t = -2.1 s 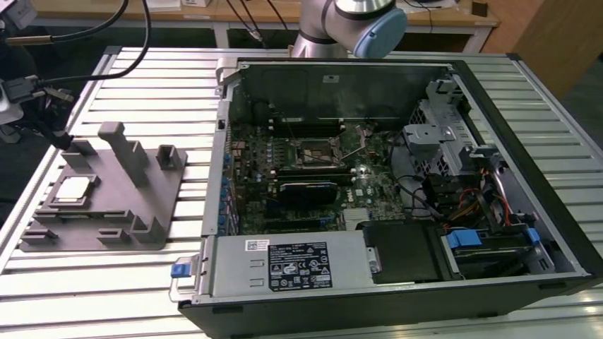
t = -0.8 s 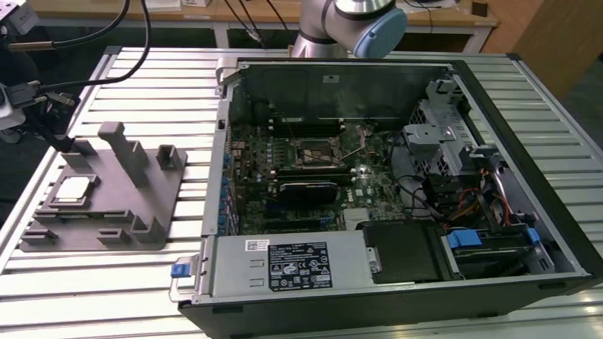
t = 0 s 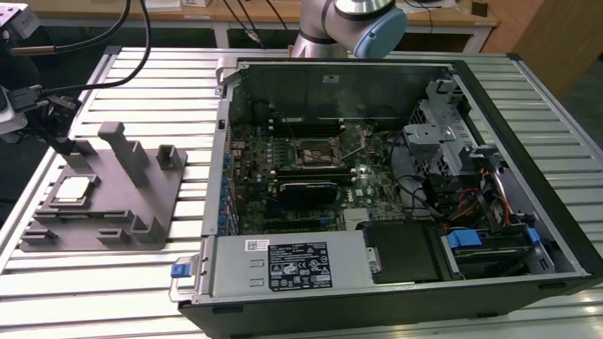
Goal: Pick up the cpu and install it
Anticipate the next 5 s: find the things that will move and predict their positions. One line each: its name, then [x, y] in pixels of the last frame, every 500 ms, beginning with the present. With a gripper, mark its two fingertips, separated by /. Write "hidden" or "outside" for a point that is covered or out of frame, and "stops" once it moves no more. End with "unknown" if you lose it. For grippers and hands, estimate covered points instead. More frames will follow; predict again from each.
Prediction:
gripper: [68, 149]/[68, 149] [69, 151]/[69, 151] [70, 153]/[70, 153] [71, 157]/[70, 157] [70, 159]/[69, 159] [69, 162]/[68, 162] [67, 165]/[67, 165] [66, 167]/[66, 167] [66, 170]/[66, 170] [66, 173]/[66, 173] [66, 175]/[66, 175]

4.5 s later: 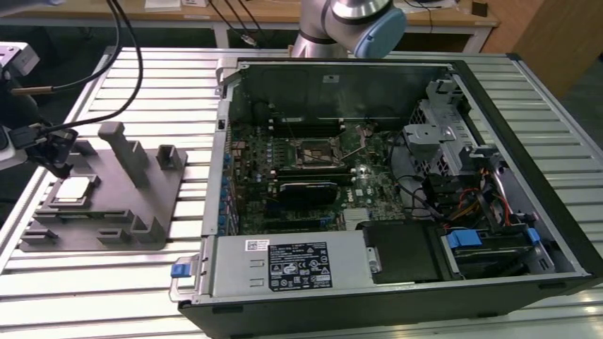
gripper: [66, 173]/[66, 173] [66, 175]/[66, 175] [66, 177]/[66, 177] [67, 179]/[67, 179] [67, 181]/[66, 181] [67, 182]/[67, 182] [68, 184]/[67, 184] stops

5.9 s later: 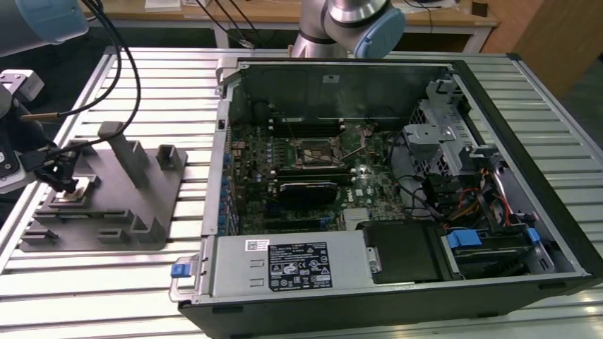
gripper: [71, 187]/[67, 187] [78, 187]/[60, 187] [83, 187]/[54, 186] [85, 187]/[52, 187] [86, 189]/[54, 189] [87, 190]/[55, 190] [89, 190]/[57, 190] stops

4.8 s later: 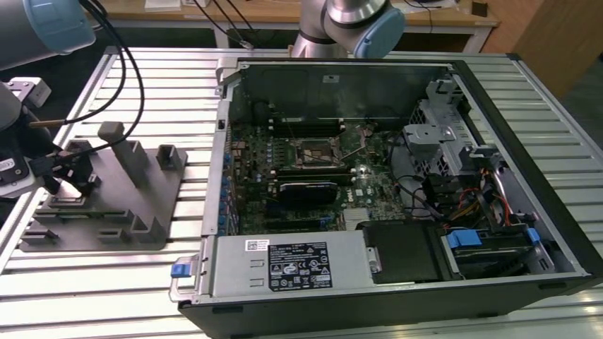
silver square CPU: [74, 187] [72, 187] [70, 186] [67, 183] [64, 179] [60, 175] [56, 170] [50, 166] [45, 161] [40, 156] [34, 151]
gripper: [87, 190]/[61, 190] [87, 190]/[61, 189] [84, 187]/[58, 187] [82, 185]/[55, 184] [79, 181]/[52, 181] [75, 177]/[48, 177] [71, 172]/[43, 171] [67, 167]/[38, 167] [63, 162]/[33, 162] [58, 157]/[29, 157] [54, 152]/[24, 152]

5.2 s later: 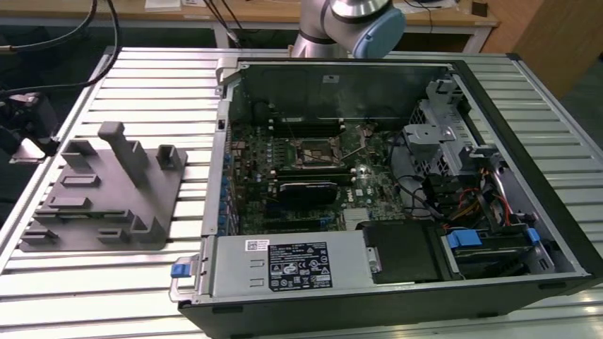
silver square CPU: [32, 149] [25, 141] [17, 134] [10, 126] hidden hidden hidden hidden hidden hidden hidden
gripper: [52, 150]/[21, 149] [46, 143]/[14, 143] [40, 136]/[7, 136] [32, 128]/outside [25, 119]/outside [20, 114]/outside [13, 105]/outside [6, 97]/outside outside stops

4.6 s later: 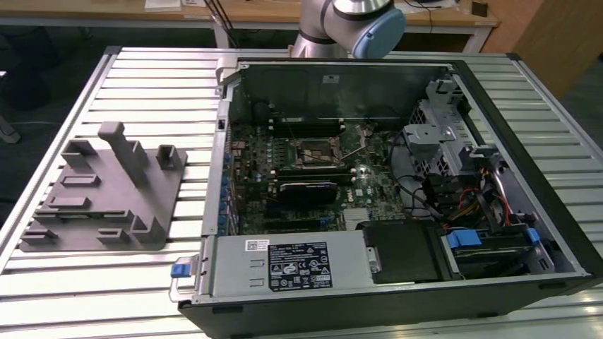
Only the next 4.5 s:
silver square CPU: hidden hidden hidden hidden [1, 84] [7, 84] [18, 84] [33, 84] [47, 84] [62, 84]
gripper: outside outside [5, 86]/outside [14, 86]/outside [26, 86]/outside [38, 86]/[0, 86] [49, 86]/[12, 86] [62, 86]/[25, 86] [76, 86]/[39, 86] [90, 86]/[53, 86]

